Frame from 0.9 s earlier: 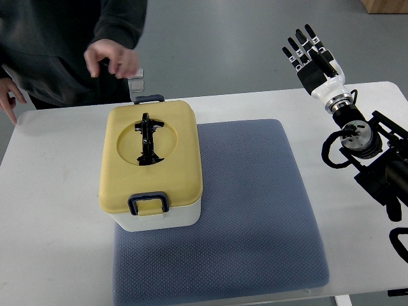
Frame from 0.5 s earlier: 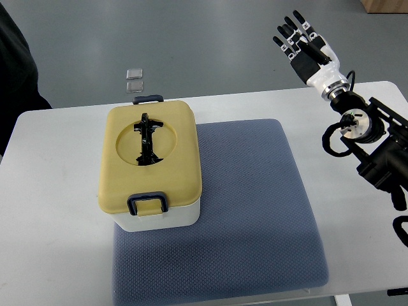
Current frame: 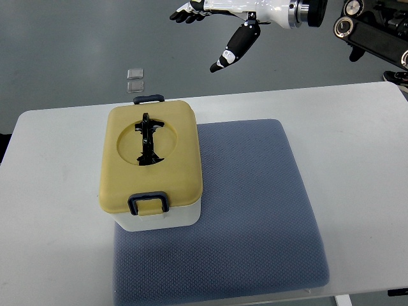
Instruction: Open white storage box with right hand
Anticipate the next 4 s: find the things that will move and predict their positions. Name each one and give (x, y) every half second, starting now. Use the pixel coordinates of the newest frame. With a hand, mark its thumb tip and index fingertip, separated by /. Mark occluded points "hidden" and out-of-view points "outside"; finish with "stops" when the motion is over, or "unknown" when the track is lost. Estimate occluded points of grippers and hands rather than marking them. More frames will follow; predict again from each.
yellow lid with black handle: (151, 155) (151, 155) (151, 155) (163, 150) (221, 128) (268, 118) (266, 160) (263, 175) (261, 175)
white and black robot hand: (212, 70)/(171, 18) (192, 105)/(134, 73) (171, 128)/(117, 100) (164, 128)/(118, 115) (223, 103)/(193, 97) (271, 92)/(254, 92) (271, 136)/(257, 134) (289, 162)/(260, 140) (300, 82)/(291, 56)

